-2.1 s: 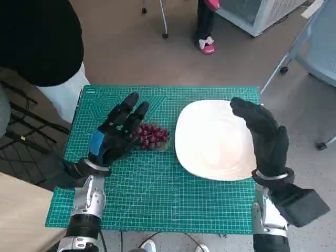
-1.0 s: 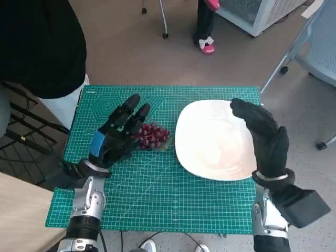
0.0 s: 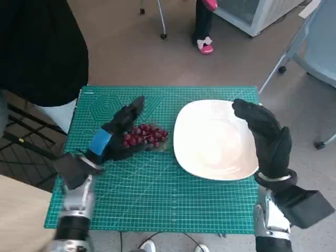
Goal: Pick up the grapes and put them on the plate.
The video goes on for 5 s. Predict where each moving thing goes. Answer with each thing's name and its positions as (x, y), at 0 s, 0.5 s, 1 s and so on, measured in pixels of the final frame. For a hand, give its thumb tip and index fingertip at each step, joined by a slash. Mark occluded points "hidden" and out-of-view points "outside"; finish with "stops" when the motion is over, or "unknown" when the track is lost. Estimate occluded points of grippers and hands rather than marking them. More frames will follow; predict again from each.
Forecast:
left black-gloved robot hand: (148, 146)/(142, 98) (144, 155)/(152, 104) (153, 149)/(165, 104) (151, 148)/(164, 114) (149, 146)/(160, 117) (148, 145)/(159, 116) (148, 144)/(158, 117) (148, 143)/(158, 118) stops

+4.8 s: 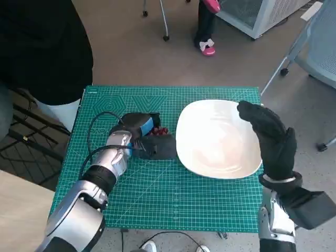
bunch of red grapes: (149, 135) (149, 135) (149, 128) (148, 119) (147, 112) (161, 113) (191, 119) (206, 126) (218, 133) (221, 136) (221, 138)
left black-gloved robot hand: (149, 141)/(158, 120) (149, 141)/(158, 120) (149, 135)/(160, 113) (146, 128)/(160, 104) (145, 123)/(162, 98) (157, 123)/(175, 98) (184, 125)/(203, 102) (205, 126)/(227, 101) (224, 127)/(250, 100) (219, 123)/(245, 95) (208, 118)/(232, 90)
right black-gloved robot hand: (291, 130)/(241, 104) (291, 129)/(242, 104) (291, 129)/(241, 103) (291, 128)/(241, 102) (290, 128)/(241, 102) (291, 130)/(241, 103) (296, 134)/(245, 106) (306, 139)/(254, 109) (316, 144)/(265, 112) (315, 145)/(265, 112) (312, 145)/(264, 112)

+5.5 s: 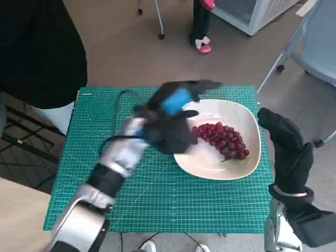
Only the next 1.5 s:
left black-gloved robot hand: (196, 113)/(219, 85) (173, 119)/(188, 84) (149, 125)/(156, 84) (135, 129)/(138, 84)
right black-gloved robot hand: (309, 144)/(262, 111) (304, 141)/(257, 109) (299, 138)/(252, 107) (296, 135)/(249, 106)

